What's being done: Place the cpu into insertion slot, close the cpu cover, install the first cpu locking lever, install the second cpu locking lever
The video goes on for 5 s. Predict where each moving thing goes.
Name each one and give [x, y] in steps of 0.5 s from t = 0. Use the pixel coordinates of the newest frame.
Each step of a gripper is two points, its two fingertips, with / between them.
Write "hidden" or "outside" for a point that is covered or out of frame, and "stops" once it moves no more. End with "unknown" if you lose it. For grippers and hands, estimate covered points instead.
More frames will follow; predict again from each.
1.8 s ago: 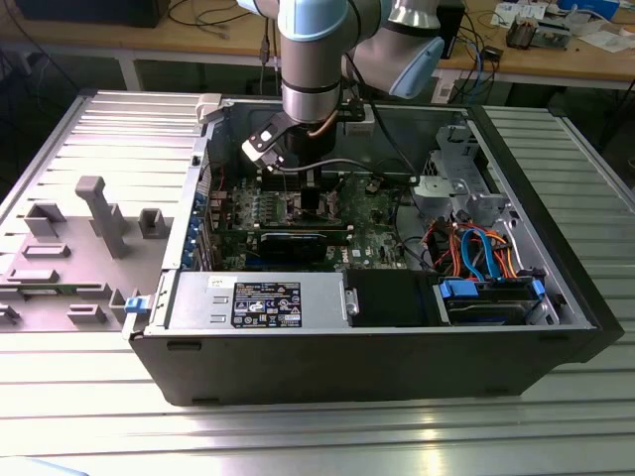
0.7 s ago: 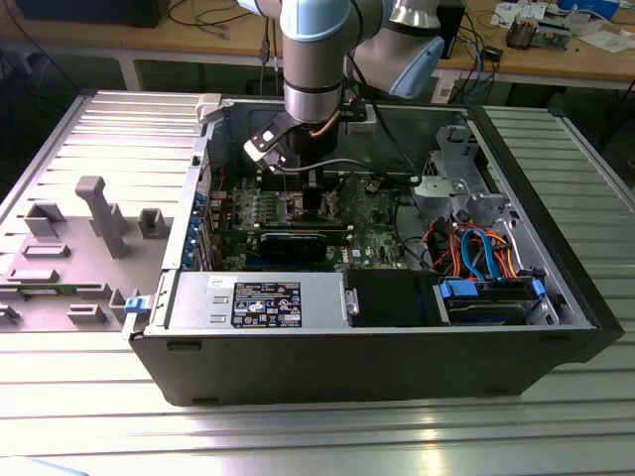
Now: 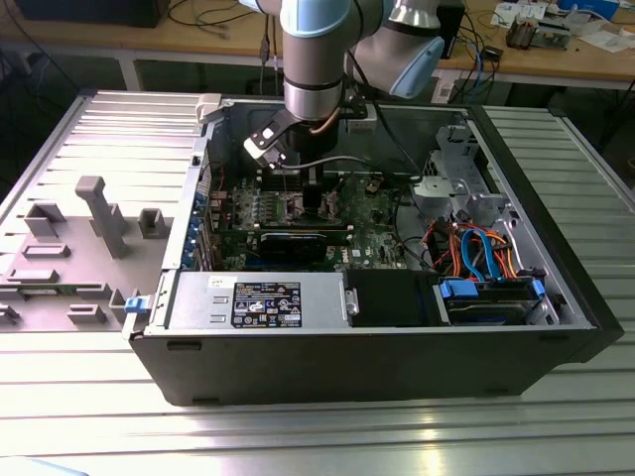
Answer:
gripper: [311, 217]/[311, 196] [312, 214]/[311, 193] [312, 207]/[311, 194] [312, 195]/[312, 192] [312, 189]/[312, 189] [313, 182]/[313, 182] [313, 178]/[313, 178] [314, 173]/[314, 173] [314, 167]/[314, 166] stops

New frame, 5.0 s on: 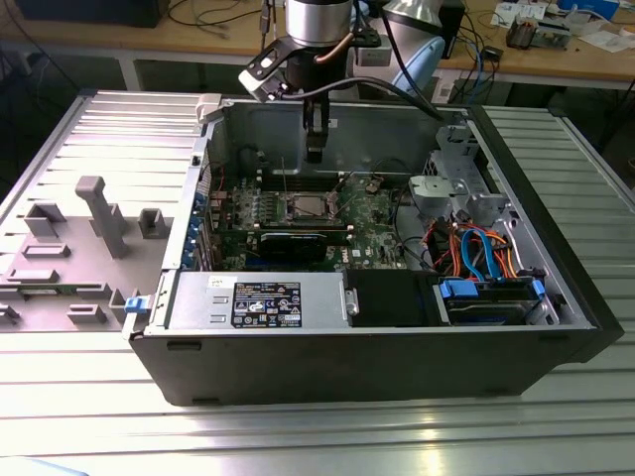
gripper: [314, 163]/[314, 163] [315, 164]/[315, 164] [320, 165]/[320, 165] [328, 167]/[328, 166] [349, 171]/[349, 171] [361, 175]/[361, 175] [369, 180]/[369, 180] [371, 183]/[371, 183] [371, 186]/[371, 186] [369, 189]/[369, 188] [360, 188]/[360, 188]

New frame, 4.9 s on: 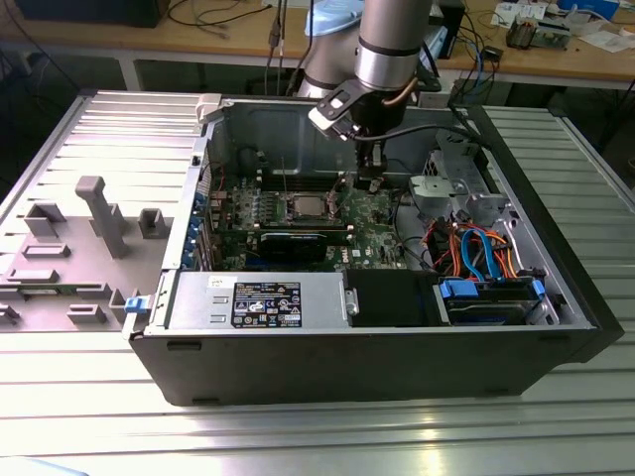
metal CPU socket cover: [339, 193] [332, 193] [321, 196] [312, 201] stops
gripper: [362, 188]/[362, 188] [350, 188]/[350, 188] [339, 189]/[339, 189] [335, 191]/[335, 190] [324, 194]/[324, 194] [305, 203]/[305, 203] [301, 206]/[301, 206] [301, 208]/[301, 207] [308, 208]/[308, 207] [312, 200]/[312, 200] [312, 194]/[312, 193]

